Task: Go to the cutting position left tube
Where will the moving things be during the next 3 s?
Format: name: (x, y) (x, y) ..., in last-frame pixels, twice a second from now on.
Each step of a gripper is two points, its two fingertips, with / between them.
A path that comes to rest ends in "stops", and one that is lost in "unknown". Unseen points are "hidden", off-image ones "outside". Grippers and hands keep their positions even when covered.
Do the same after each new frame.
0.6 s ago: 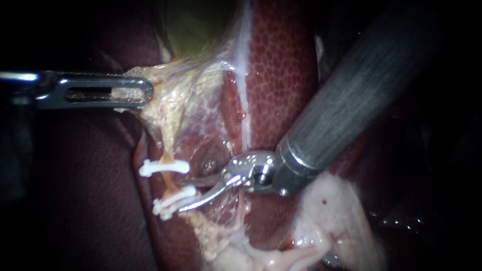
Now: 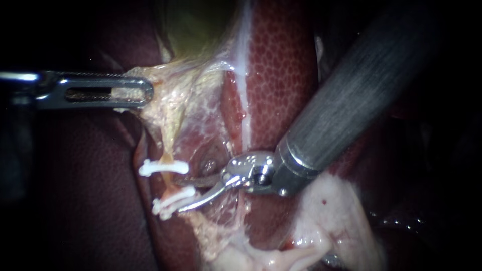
yellowish duct with white clips: (170, 181) (172, 181) (180, 180) (180, 179) (178, 180) (175, 181) (173, 181)
right gripper: (176, 182)/(178, 211) (182, 181)/(183, 211) (189, 177)/(190, 204) (184, 174)/(182, 202) (172, 176)/(167, 205) (158, 177)/(151, 204) (150, 178)/(140, 205)

